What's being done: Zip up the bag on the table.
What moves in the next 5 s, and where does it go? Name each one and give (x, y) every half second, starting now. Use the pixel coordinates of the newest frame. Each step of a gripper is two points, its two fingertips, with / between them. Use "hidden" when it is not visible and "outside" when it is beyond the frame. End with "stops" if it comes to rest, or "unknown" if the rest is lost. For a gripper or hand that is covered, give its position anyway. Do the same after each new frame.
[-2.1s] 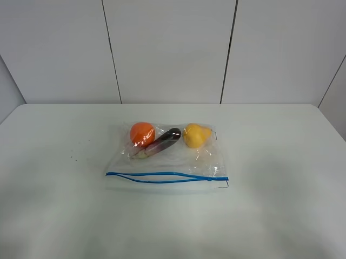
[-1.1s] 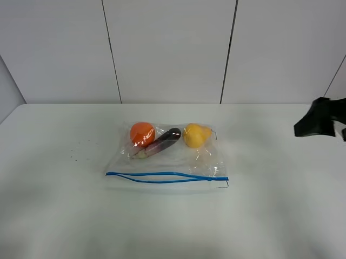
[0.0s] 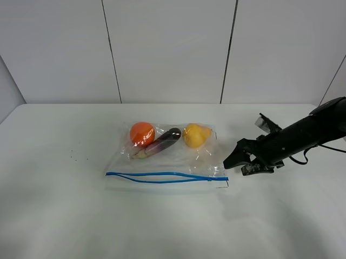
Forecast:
clear zip bag with blue zipper and produce inside: (167, 153) (167, 153) (167, 153) (167, 152) (166, 150) (164, 144) (164, 133) (166, 128) stops
right gripper: (225, 168)/(243, 174) (214, 170)/(228, 179) (212, 170)/(221, 176) (215, 172)/(219, 175) (214, 169)/(216, 171) (210, 158)/(211, 160) (209, 142)/(210, 144) (210, 131)/(211, 133) stops

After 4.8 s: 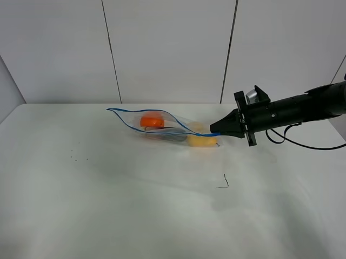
left gripper: outside (79, 84)/(58, 53) (132, 111)/(118, 83) (196, 138)/(190, 117) (201, 143)/(198, 125) (203, 141)/(202, 126) (203, 137)/(203, 130) (201, 133)/(201, 131) (178, 125)/(178, 123) (145, 114)/(145, 112) (116, 107)/(115, 105)

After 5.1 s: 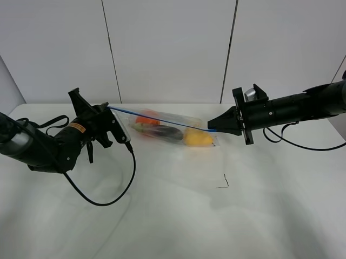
left gripper: (109, 106)/(108, 104) (107, 114)/(97, 100) (101, 122)/(79, 108) (87, 121)/(71, 112) (89, 127)/(71, 125) (80, 123)/(52, 127) (60, 120)/(26, 123) outside outside outside outside
right gripper: (208, 125)/(209, 128) (210, 129)/(211, 132) stops

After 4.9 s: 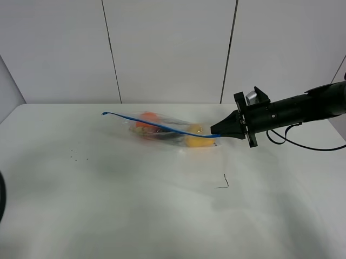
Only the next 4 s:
clear zip bag with blue zipper and produce inside: (167, 129) (165, 133) (163, 152) (162, 160) stops
right gripper: (211, 130)/(212, 133) (212, 132)/(216, 139) (237, 129)/(261, 131) (253, 125)/(286, 124) (260, 125)/(294, 122) (269, 137)/(305, 135) (307, 209)/(345, 207) outside outside

